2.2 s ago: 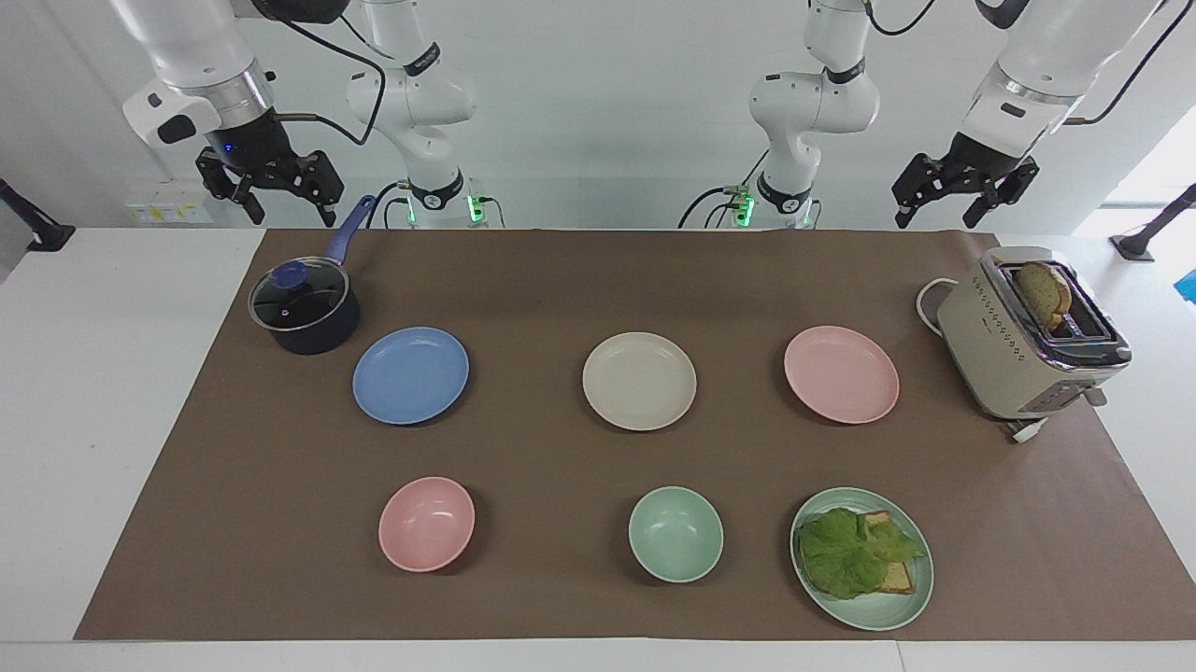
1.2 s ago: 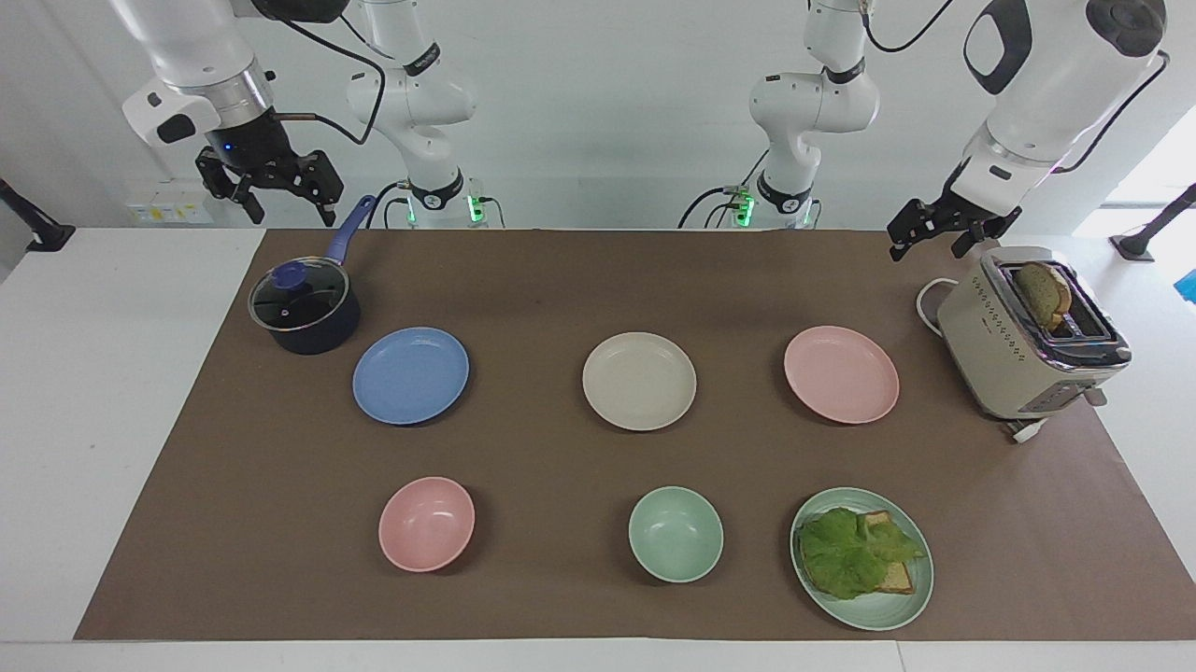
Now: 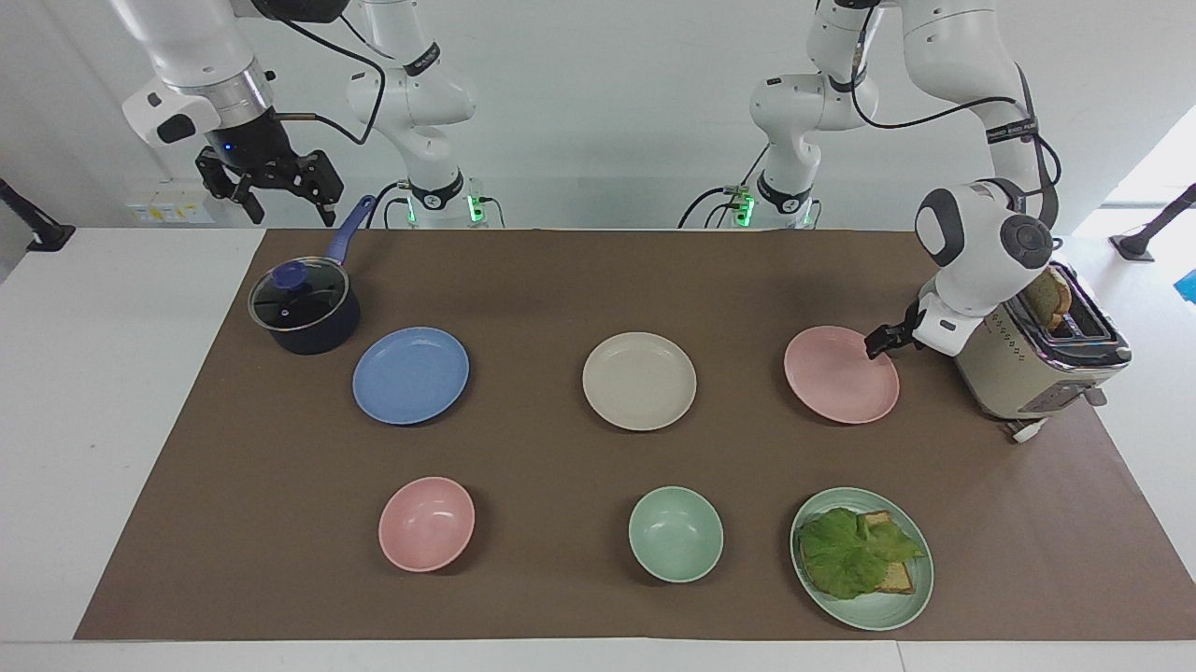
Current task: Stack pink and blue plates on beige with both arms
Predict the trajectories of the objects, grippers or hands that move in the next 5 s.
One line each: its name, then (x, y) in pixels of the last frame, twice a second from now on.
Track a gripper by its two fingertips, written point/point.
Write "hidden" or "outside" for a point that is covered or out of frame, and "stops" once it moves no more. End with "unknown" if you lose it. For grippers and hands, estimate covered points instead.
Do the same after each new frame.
pink plate: (841, 373) (841, 373) (835, 360) (826, 338) (766, 323) (689, 336) (643, 357) (641, 372) stops
robot's left gripper: (873, 354)/(917, 345) (873, 351)/(899, 345) (881, 345)/(884, 345) (878, 321)/(879, 321) (823, 308)/(825, 308) (744, 320)/(746, 320) (693, 342)/(695, 342) (690, 350)/(695, 349) (681, 354)/(714, 348) (766, 365)/(813, 355) (873, 320)/(925, 315)

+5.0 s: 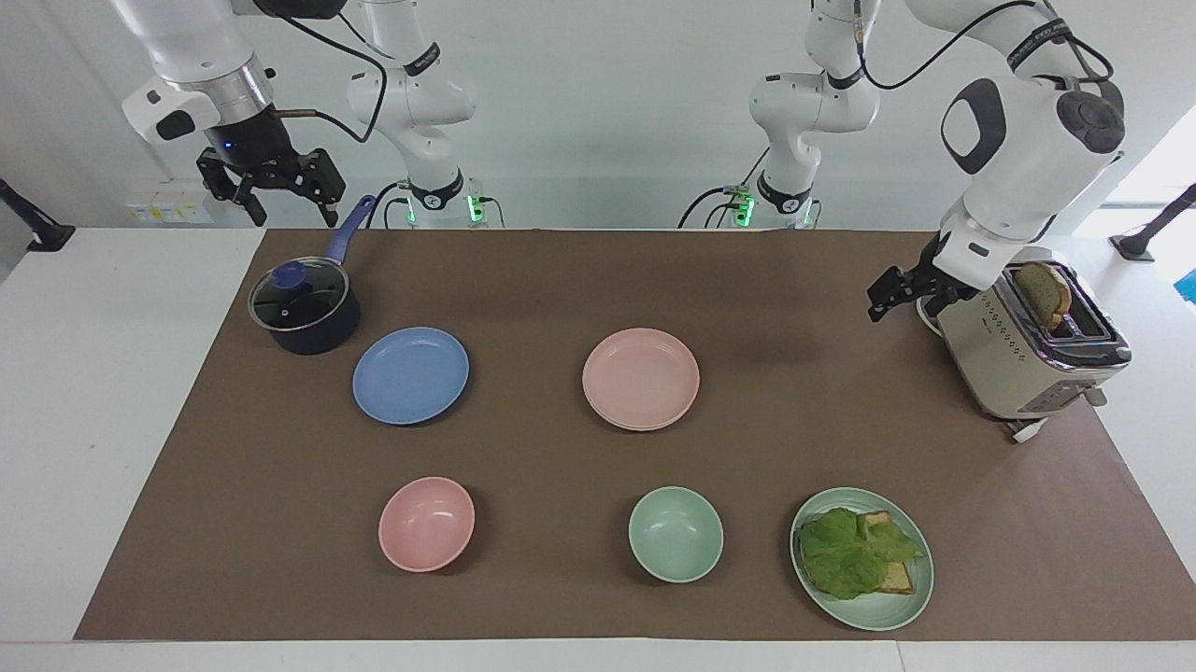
blue plate: (411, 375) (411, 375) (411, 375) (411, 375) (411, 375) (411, 378) (409, 386) (414, 377) (466, 354) (537, 347) (597, 338)
robot's left gripper: (877, 316)/(929, 311) (908, 286)/(966, 283) (914, 275)/(973, 272) stops
robot's right gripper: (264, 221)/(331, 222) (268, 237)/(335, 236) (294, 300)/(356, 298) (301, 359)/(358, 356) (321, 390)/(373, 387) (330, 395)/(370, 391) (352, 394)/(355, 394) (346, 378)/(348, 378) (398, 359)/(400, 358) (480, 343)/(483, 343) (532, 334)/(535, 334)

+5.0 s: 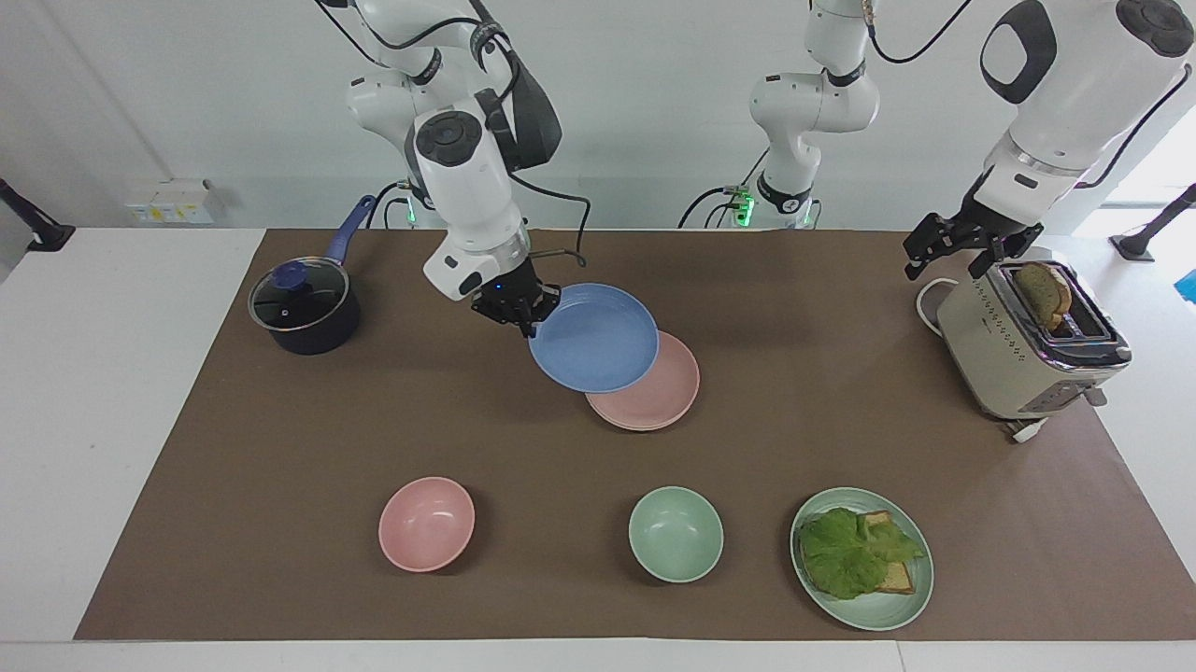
blue plate: (594, 338) (633, 346) (645, 358) (639, 364) stops
robot's right gripper: (527, 334)/(530, 334) (574, 343)/(577, 342) (587, 358)/(589, 358) (581, 364)/(583, 364) (577, 370)/(581, 369) (557, 370)/(598, 365) (479, 362)/(534, 361) (403, 309)/(465, 313) (347, 254)/(411, 263) (291, 225)/(353, 238) (256, 218)/(321, 228)

